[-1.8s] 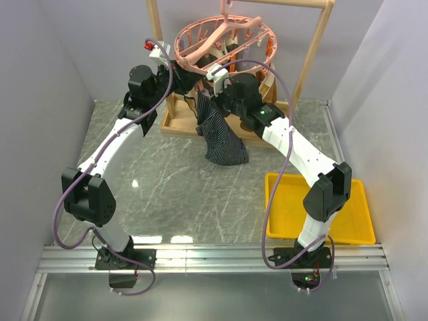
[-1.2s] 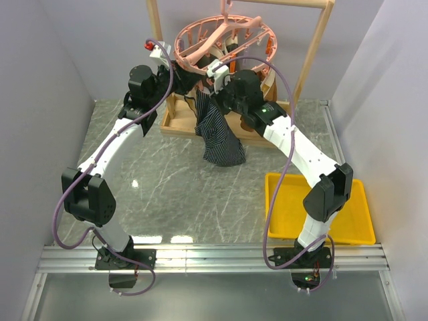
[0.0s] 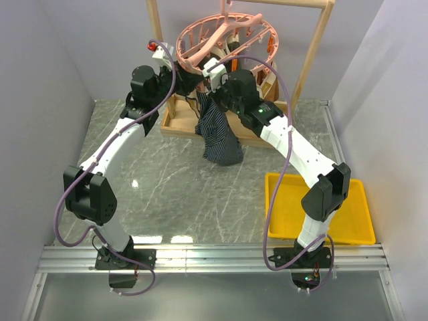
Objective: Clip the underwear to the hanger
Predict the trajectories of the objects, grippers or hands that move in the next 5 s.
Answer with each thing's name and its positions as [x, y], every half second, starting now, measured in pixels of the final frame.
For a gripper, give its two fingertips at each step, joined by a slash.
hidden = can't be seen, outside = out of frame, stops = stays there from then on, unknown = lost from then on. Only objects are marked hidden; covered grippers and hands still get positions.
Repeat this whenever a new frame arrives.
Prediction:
dark striped underwear: [218, 134] [224, 128] [215, 124] [221, 123] [220, 124] [217, 124] [211, 125] [203, 128] [206, 129] [205, 129] [202, 129]
robot's left gripper: [201, 77]/[202, 77] [201, 77]/[202, 77] [202, 77]/[203, 77] [201, 77]/[205, 78] [201, 79]/[207, 80] [195, 79]/[209, 80] [182, 82]/[194, 83] [174, 102]/[186, 110] [214, 125]/[218, 147] [226, 119]/[222, 137] [215, 140]/[215, 140]
robot's right gripper: [213, 96]/[213, 96] [215, 90]/[215, 90] [213, 83]/[213, 83] [213, 84]/[213, 84] [213, 84]/[213, 84] [212, 85]/[212, 85] [202, 98]/[208, 92] [209, 130]/[218, 120] [234, 144]/[241, 141] [250, 140]/[258, 139] [250, 143]/[255, 142]

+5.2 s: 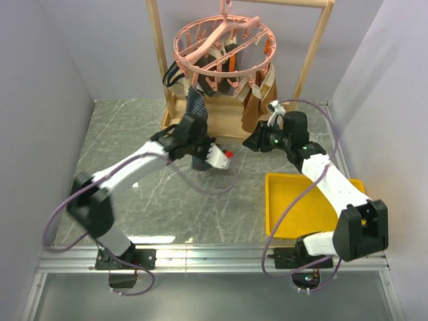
dark striped underwear: [199, 130] [195, 137] [201, 138] [200, 138] [200, 136] [206, 132] [207, 131] [208, 131] [211, 134] stops
robot's left gripper: [209, 144]/[209, 144] [204, 154]/[204, 154] [207, 150]/[207, 150] [207, 150]/[207, 150] [204, 145]/[203, 157] [201, 118]/[211, 136] [209, 124]/[219, 138] [217, 134]/[217, 134] [216, 135]/[216, 135] stops
robot's right gripper: [243, 143]/[248, 142] [220, 141]/[226, 145] [205, 139]/[209, 146] [201, 142]/[202, 143] [210, 135]/[210, 135] [217, 128]/[217, 128] [216, 128]/[216, 128] [220, 125]/[224, 126] [221, 129]/[231, 134] [217, 123]/[225, 131] [219, 129]/[220, 129]

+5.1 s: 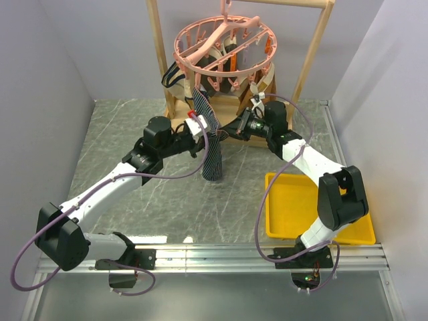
dark striped underwear: [211, 134] [218, 128] [220, 124] [221, 126] [220, 127] [208, 126] [203, 124] stops
robot's left gripper: [216, 137]/[216, 137] [208, 130]/[213, 136] [214, 138]/[214, 138] [220, 138]/[220, 138] [227, 123]/[230, 125] [207, 120]/[214, 124] [195, 129]/[204, 135] [189, 128]/[199, 133] [189, 127]/[199, 133] [191, 126]/[201, 134] [222, 125]/[229, 144]
robot's right gripper: [220, 130]/[220, 130] [231, 117]/[231, 117] [233, 121]/[233, 121] [234, 124]/[234, 124] [227, 138]/[227, 138] [221, 135]/[221, 135] [213, 141]/[217, 141] [212, 142]/[222, 141] [218, 132]/[230, 131] [223, 130]/[234, 129] [233, 126]/[244, 126]

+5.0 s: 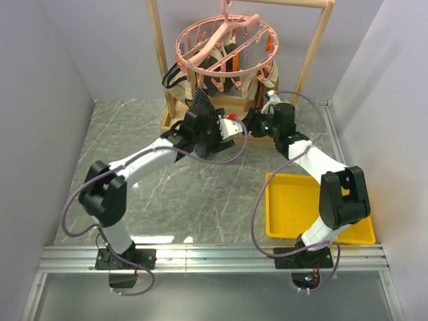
dark striped underwear: [203, 123] [202, 123] [201, 125] [201, 127] [202, 129] [203, 130] [204, 131] [207, 130] [214, 127] [219, 128] [221, 128]
robot's left gripper: [223, 122]/[229, 142] [226, 107]/[227, 129] [216, 123]/[215, 136] [212, 136]/[212, 136] [213, 135]/[213, 135] [215, 135]/[215, 135] [217, 134]/[217, 134] [217, 129]/[217, 134] [196, 123]/[198, 125] [214, 144]/[214, 144] [229, 122]/[229, 122]
robot's right gripper: [236, 126]/[246, 126] [251, 128]/[261, 129] [251, 131]/[262, 133] [247, 133]/[254, 135] [226, 143]/[231, 143] [216, 139]/[222, 136] [211, 140]/[218, 136] [214, 134]/[214, 134] [230, 125]/[230, 125] [236, 127]/[236, 127] [231, 145]/[231, 145]

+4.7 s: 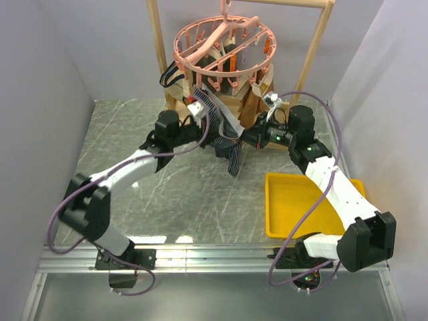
dark striped underwear: [221, 129] [220, 127] [218, 122] [209, 122] [204, 121] [204, 121] [205, 122] stops
robot's left gripper: [223, 132]/[223, 132] [232, 122]/[232, 122] [226, 118]/[232, 122] [206, 129]/[219, 135] [192, 128]/[205, 133] [189, 126]/[202, 131] [187, 122]/[201, 128] [186, 118]/[200, 130] [216, 111]/[229, 127] [234, 91]/[248, 104] [240, 84]/[253, 94]
robot's right gripper: [237, 135]/[237, 135] [219, 150]/[219, 150] [223, 146]/[223, 146] [224, 143]/[224, 143] [219, 144]/[220, 144] [215, 151]/[220, 149] [219, 144]/[229, 141] [225, 154]/[236, 149] [242, 137]/[256, 130] [257, 98]/[273, 93] [251, 92]/[266, 86]

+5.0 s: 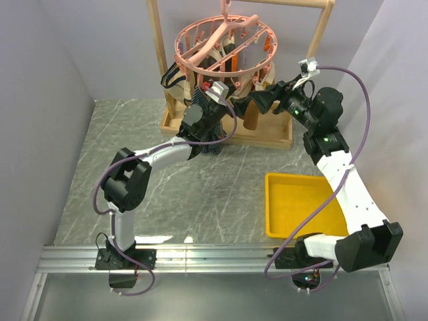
robot's left gripper: [240, 85]/[253, 94] [242, 86]/[251, 93] [243, 86]/[249, 91] [245, 87]/[247, 89] [244, 87]/[246, 89] [243, 89]/[246, 91] [238, 93]/[244, 99] [233, 112]/[238, 130] [232, 125]/[229, 144] [225, 127]/[220, 144] [229, 121]/[221, 141]
robot's right gripper: [251, 92]/[266, 86] [249, 93]/[263, 87] [247, 89]/[259, 85] [246, 88]/[258, 85] [237, 82]/[250, 77] [233, 84]/[242, 79] [238, 79]/[239, 79] [238, 79]/[239, 79] [234, 79]/[236, 78] stops

